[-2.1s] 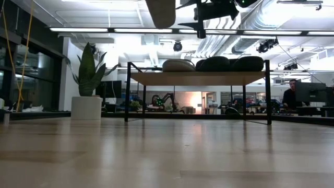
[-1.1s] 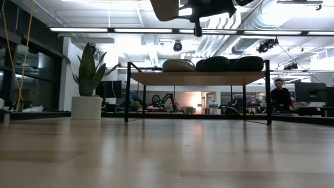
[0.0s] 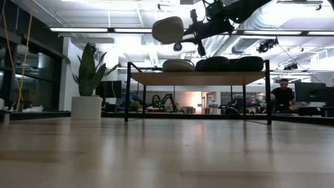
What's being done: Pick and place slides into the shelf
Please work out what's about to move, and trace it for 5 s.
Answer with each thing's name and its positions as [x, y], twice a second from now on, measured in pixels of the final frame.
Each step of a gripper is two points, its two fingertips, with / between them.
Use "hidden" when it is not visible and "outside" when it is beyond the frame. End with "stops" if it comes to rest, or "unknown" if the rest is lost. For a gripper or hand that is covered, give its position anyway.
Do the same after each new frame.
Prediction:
beige slide sandal: [168, 30] [160, 40] [155, 42] [152, 44] [151, 46] [152, 49] [153, 54] [153, 57] [150, 58] stops
robot's right gripper: [176, 37]/[177, 38] [171, 44]/[171, 45] [167, 45]/[167, 46] [164, 44]/[165, 45] [163, 44]/[164, 45] [161, 43]/[162, 45] [163, 48]/[165, 51] [163, 48]/[166, 53] [158, 50]/[161, 58] [162, 53]/[166, 61] [166, 56]/[170, 65]

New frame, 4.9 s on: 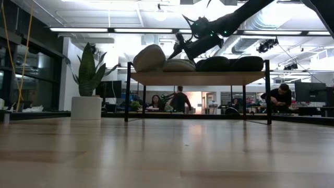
robot's right gripper: [167, 59]/[171, 67] [161, 31]/[164, 41] outside/[174, 6] outside outside outside outside outside outside outside outside

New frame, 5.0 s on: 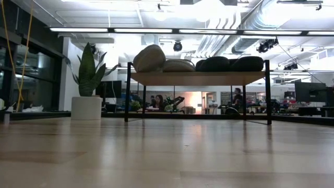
robot's left gripper: outside outside outside outside outside outside outside outside outside outside [86, 7]/[86, 6]
robot's right gripper: outside outside outside outside outside outside outside outside outside [266, 5]/[266, 5] [261, 12]/[261, 12]

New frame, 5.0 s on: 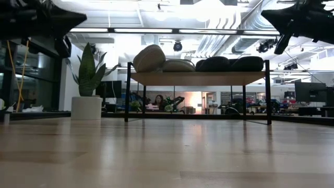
robot's left gripper: [86, 7]/[86, 6] [89, 24]/[89, 24] [86, 35]/[86, 35] [86, 39]/[86, 39] stops
robot's right gripper: [261, 12]/[261, 12] [257, 22]/[257, 22] [260, 32]/[260, 32] [259, 50]/[259, 50] [256, 53]/[256, 53] stops

